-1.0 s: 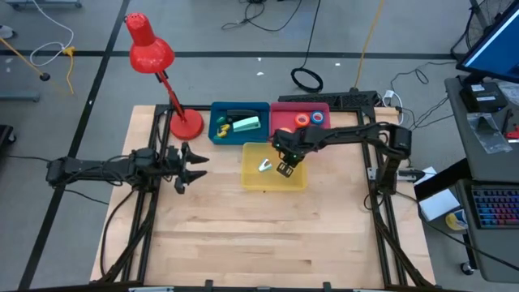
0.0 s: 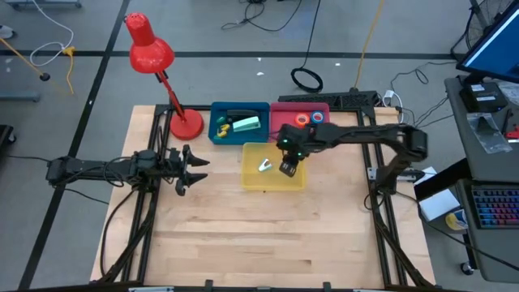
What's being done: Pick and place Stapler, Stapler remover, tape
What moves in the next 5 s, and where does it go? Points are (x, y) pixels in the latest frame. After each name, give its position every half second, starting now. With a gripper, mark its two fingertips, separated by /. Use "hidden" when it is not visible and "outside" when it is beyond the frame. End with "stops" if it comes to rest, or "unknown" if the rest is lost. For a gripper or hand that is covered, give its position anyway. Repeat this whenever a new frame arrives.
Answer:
robot's left gripper: (210, 164)/(209, 176) (210, 164)/(209, 176) (207, 163)/(206, 175) (201, 159)/(200, 171) stops
robot's right gripper: (284, 163)/(287, 158) (306, 168)/(308, 164) (324, 164)/(325, 160) (335, 161)/(335, 157) (329, 169)/(329, 165) (327, 171)/(327, 167) stops

